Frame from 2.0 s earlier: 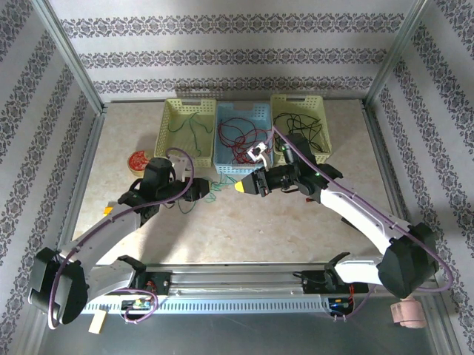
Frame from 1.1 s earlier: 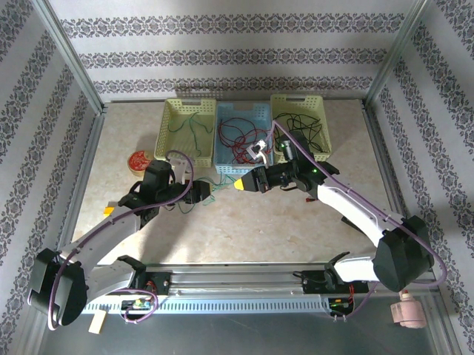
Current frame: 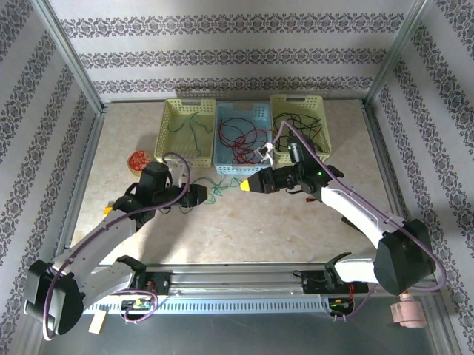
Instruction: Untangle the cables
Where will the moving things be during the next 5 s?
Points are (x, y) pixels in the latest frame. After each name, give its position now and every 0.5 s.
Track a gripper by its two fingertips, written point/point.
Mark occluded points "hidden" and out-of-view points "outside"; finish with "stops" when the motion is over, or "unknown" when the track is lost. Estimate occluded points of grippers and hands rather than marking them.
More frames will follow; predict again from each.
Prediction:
thin green cable: (213, 193) (217, 202) (221, 209) (220, 209) (220, 209) (220, 208) (224, 207) (236, 203) (249, 197) (247, 202) (251, 202)
thin green cable: (227, 185) (230, 189) (232, 192) (232, 192) (232, 192) (233, 192) (241, 190) (265, 185) (291, 185) (290, 187) (281, 192)
robot's left gripper: (199, 190)/(208, 192) (200, 193)/(209, 194) (207, 199)/(214, 200) (210, 197)/(217, 197) (211, 197)/(219, 197) (215, 196)/(221, 197) (218, 195)/(218, 195) (216, 196)/(216, 196) (210, 199)/(210, 199) (214, 196)/(214, 196) (225, 192)/(225, 192)
robot's right gripper: (242, 187)/(242, 187) (242, 193)/(242, 193) (245, 190)/(245, 190) (245, 189)/(245, 189) (245, 189)/(245, 189) (244, 190)/(244, 190) (249, 187)/(249, 187) (293, 175)/(293, 175) (314, 184)/(314, 184) (310, 186)/(310, 186) (282, 180)/(282, 180)

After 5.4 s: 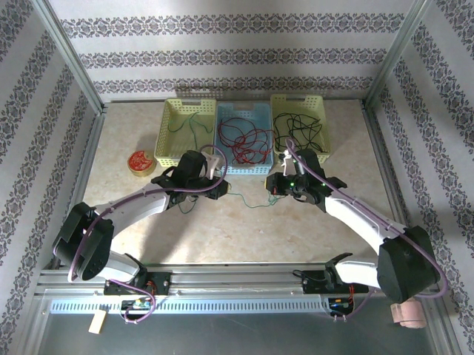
thin green cable: (254, 203) (256, 201) (259, 201) (245, 191) (205, 160) (189, 147) stops
thin green cable: (275, 196) (277, 189) (278, 179) (278, 180) (283, 184) (271, 176) (248, 160) (225, 144) (211, 138) (199, 135) (195, 133)
robot's left gripper: (228, 187)/(228, 187) (228, 188)/(228, 188) (227, 191)/(227, 191) (227, 192)/(227, 192) (200, 164)/(200, 164) (163, 135)/(163, 135) (150, 137)/(171, 123) (146, 179)/(171, 167) (150, 204)/(174, 193) (169, 210)/(183, 206) (179, 202)/(179, 202)
robot's right gripper: (265, 183)/(265, 183) (276, 175)/(276, 175) (288, 170)/(288, 170) (281, 174)/(281, 174) (290, 176)/(290, 176) (290, 178)/(290, 178) (287, 181)/(287, 181) (234, 153)/(234, 153) (186, 112)/(199, 117) (222, 121)/(229, 122) (242, 142)/(247, 142)

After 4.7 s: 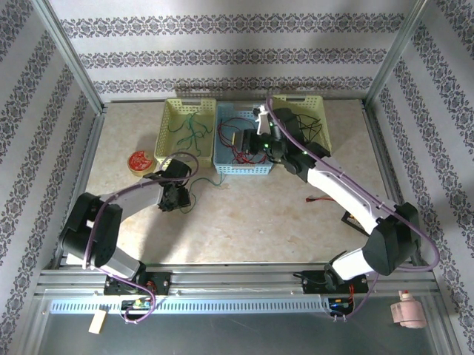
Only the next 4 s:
dark green cable: (197, 191) (192, 199) (186, 171) (183, 147) (185, 142) stops
robot's left gripper: (172, 205)/(184, 202) (179, 204)/(179, 204) (177, 164)/(177, 164) (176, 143)/(176, 143) (165, 140)/(187, 132) (124, 169)/(151, 160) (119, 176)/(144, 169) (128, 171)/(154, 167) (134, 168)/(160, 166)
robot's right gripper: (234, 137)/(240, 138) (244, 140)/(250, 140) (253, 134)/(258, 135) (254, 137)/(260, 138) (273, 137)/(282, 139) (316, 161)/(344, 167) (317, 177)/(344, 180) (302, 172)/(327, 170) (307, 160)/(332, 160)

